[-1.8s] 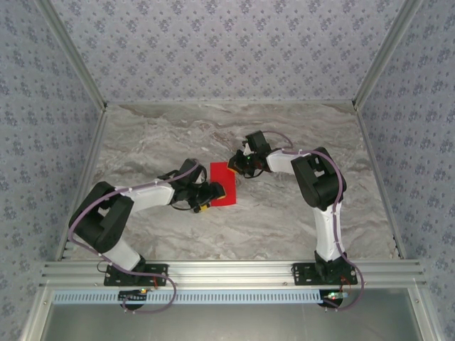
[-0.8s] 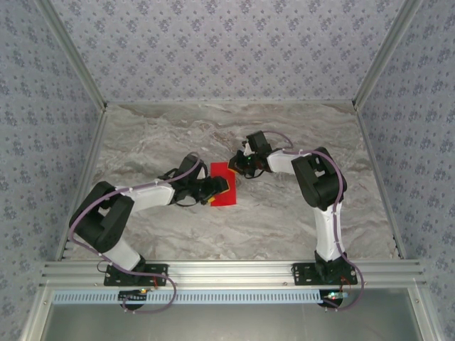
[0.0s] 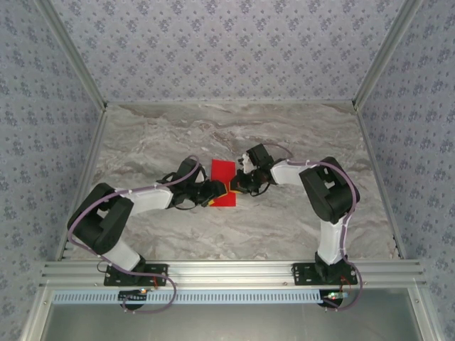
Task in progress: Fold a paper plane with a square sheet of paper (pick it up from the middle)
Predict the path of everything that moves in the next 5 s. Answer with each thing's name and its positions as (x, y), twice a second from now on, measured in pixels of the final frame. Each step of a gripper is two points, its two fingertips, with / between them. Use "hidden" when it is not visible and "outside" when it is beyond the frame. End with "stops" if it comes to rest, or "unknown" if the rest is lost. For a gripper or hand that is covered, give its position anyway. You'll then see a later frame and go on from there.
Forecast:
robot's left gripper: (218, 198)/(226, 193) (225, 191)/(231, 187) (227, 192)/(231, 188) (227, 191)/(227, 190) (227, 191)/(227, 191) (227, 192)/(227, 192) (226, 191)/(226, 191) (224, 192)/(224, 192) (224, 191)/(224, 191) (223, 190)/(223, 190) (220, 187)/(222, 186)
robot's right gripper: (230, 190)/(230, 190) (230, 191)/(230, 191) (237, 185)/(240, 186) (229, 184)/(231, 186) (227, 187)/(229, 188) (229, 190)/(232, 192) (232, 190)/(234, 192) (229, 194)/(233, 194) (226, 196)/(230, 197) (224, 198)/(226, 199) (228, 197)/(228, 197)

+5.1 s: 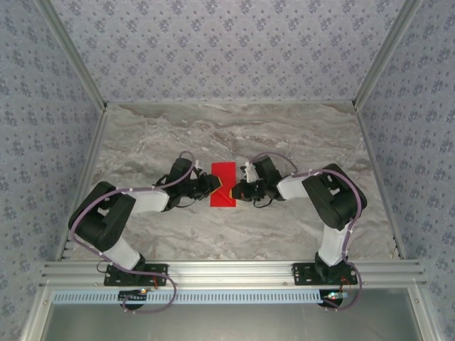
robot's left gripper: (219, 186)/(221, 184) (222, 189)/(224, 187) (224, 188)/(225, 187) (225, 188)/(225, 187) (225, 188)/(226, 187) (228, 183)/(229, 182) (229, 186)/(230, 186) stops
robot's right gripper: (230, 196)/(230, 196) (232, 193)/(233, 193) (232, 190)/(235, 191) (229, 183)/(231, 184) (232, 181)/(232, 181) (232, 184)/(232, 184) stops

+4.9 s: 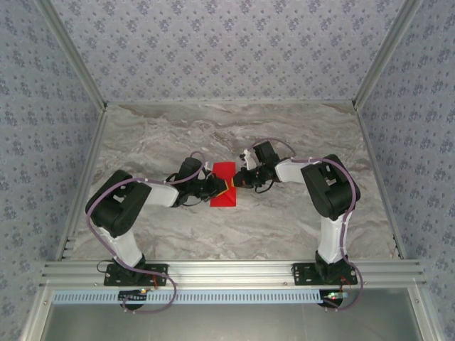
robot's right gripper: (232, 185)/(232, 185) (231, 183)/(231, 183) (231, 185)/(231, 185) (231, 185)/(232, 185) (232, 185)/(232, 185) (231, 185)/(232, 185) (233, 177)/(234, 178) (231, 186)/(231, 186) (231, 186)/(231, 186) (230, 186)/(231, 186) (223, 195)/(223, 195)

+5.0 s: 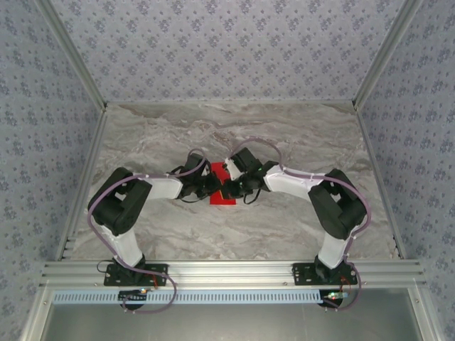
robot's left gripper: (220, 187)/(220, 187) (220, 187)/(220, 187) (220, 187)/(220, 187) (220, 187)/(220, 187) (220, 187)/(220, 187) (220, 187)/(220, 187) (220, 187)/(220, 187) (220, 187)/(220, 187) (220, 187)/(220, 187) (230, 189)/(230, 188) (230, 193)/(230, 193)
robot's right gripper: (223, 195)/(223, 195) (225, 200)/(225, 200) (228, 200)/(229, 200) (230, 199)/(230, 199) (238, 199)/(238, 199) stops

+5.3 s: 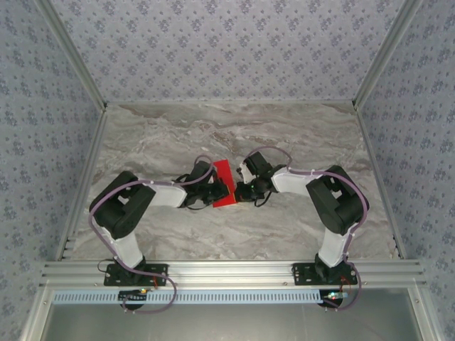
robot's left gripper: (227, 193)/(227, 193) (205, 183)/(205, 183) (218, 183)/(218, 183) (222, 190)/(222, 190) (222, 190)/(222, 190) (222, 190)/(222, 190) (222, 190)/(222, 190) (214, 184)/(222, 181) (188, 182)/(206, 172) (193, 185)/(210, 173) (197, 187)/(213, 175)
robot's right gripper: (236, 200)/(236, 200) (236, 200)/(236, 200) (235, 200)/(236, 200) (235, 199)/(235, 199) (233, 197)/(233, 197) (231, 198)/(231, 198) (241, 203)/(241, 203) (239, 179)/(245, 181) (236, 179)/(247, 183) (229, 178)/(236, 180) (226, 179)/(232, 180)

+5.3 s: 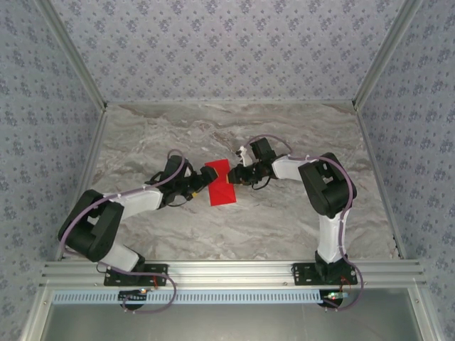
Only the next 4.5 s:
red paper sheet: (220, 183) (220, 182) (220, 180) (220, 180) (217, 178) (198, 156) (179, 134) (193, 145) (207, 160) (208, 173)
robot's left gripper: (201, 189)/(215, 176) (211, 187)/(220, 179) (216, 187)/(222, 181) (219, 184)/(224, 178) (221, 183)/(223, 180) (219, 176)/(220, 176) (190, 149)/(190, 149) (195, 164)/(196, 164) (204, 173)/(205, 174) (209, 179)/(215, 181)
robot's right gripper: (227, 181)/(230, 182) (230, 179)/(231, 179) (231, 178)/(231, 178) (231, 177)/(232, 178) (233, 174)/(239, 176) (250, 160)/(264, 165) (269, 159)/(290, 165) (283, 157)/(305, 168) (281, 162)/(302, 173) (280, 162)/(301, 173)

